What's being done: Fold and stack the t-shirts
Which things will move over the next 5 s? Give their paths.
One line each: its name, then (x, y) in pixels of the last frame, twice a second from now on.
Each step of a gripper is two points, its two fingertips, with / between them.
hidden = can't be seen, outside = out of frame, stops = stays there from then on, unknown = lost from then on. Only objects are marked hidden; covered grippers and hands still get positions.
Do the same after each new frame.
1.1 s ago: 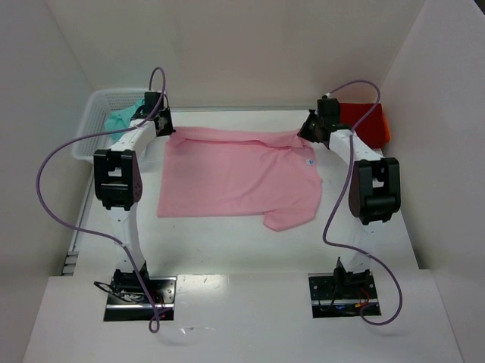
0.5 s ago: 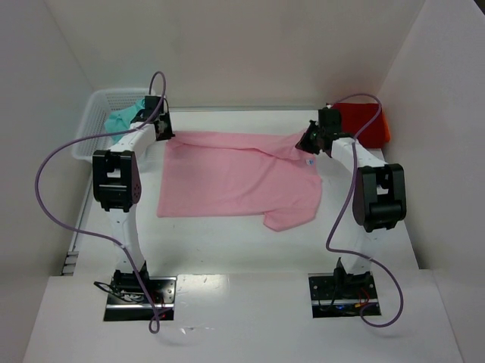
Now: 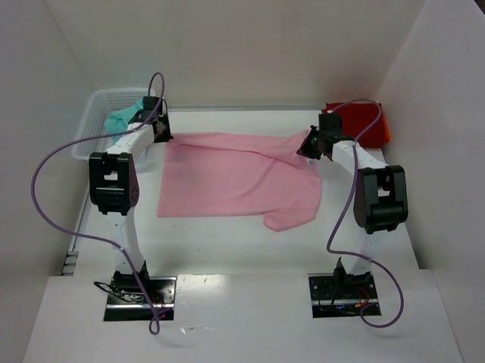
left gripper: (171, 139)/(174, 138) (171, 131)/(173, 130) (171, 123)/(173, 122) (172, 126)/(174, 124) (173, 136)/(175, 134) (171, 136)/(173, 135) (170, 132)/(172, 131) (174, 139)/(176, 138) (170, 151)/(173, 150) (167, 139)/(178, 139) (168, 137)/(182, 136)
right gripper: (296, 152)/(298, 154) (298, 137)/(300, 139) (301, 122)/(303, 125) (300, 128)/(302, 130) (296, 143)/(298, 145) (294, 144)/(296, 146) (293, 146)/(296, 148) (293, 149)/(296, 151) (293, 156)/(296, 159) (294, 148)/(302, 156) (294, 140)/(304, 148)

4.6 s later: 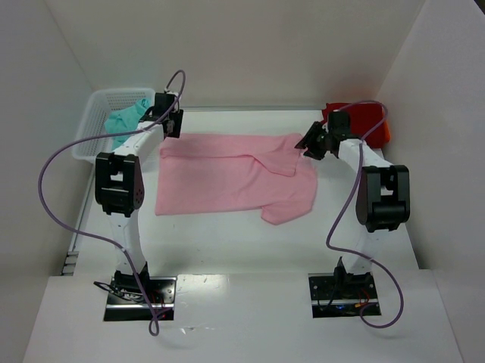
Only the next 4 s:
left gripper: (166, 137)/(179, 137) (169, 137)/(183, 136) (179, 141)/(186, 139) (184, 145)/(187, 143) (179, 140)/(188, 139) (180, 132)/(189, 131) (188, 133)/(191, 131) (188, 138)/(191, 136) (187, 140)/(190, 139)
right gripper: (294, 147)/(303, 155) (293, 139)/(304, 147) (298, 138)/(302, 142) (302, 140)/(305, 142) (305, 136)/(311, 139) (304, 126)/(309, 129) (301, 125)/(302, 127) (300, 136)/(302, 138) (305, 141)/(306, 144)

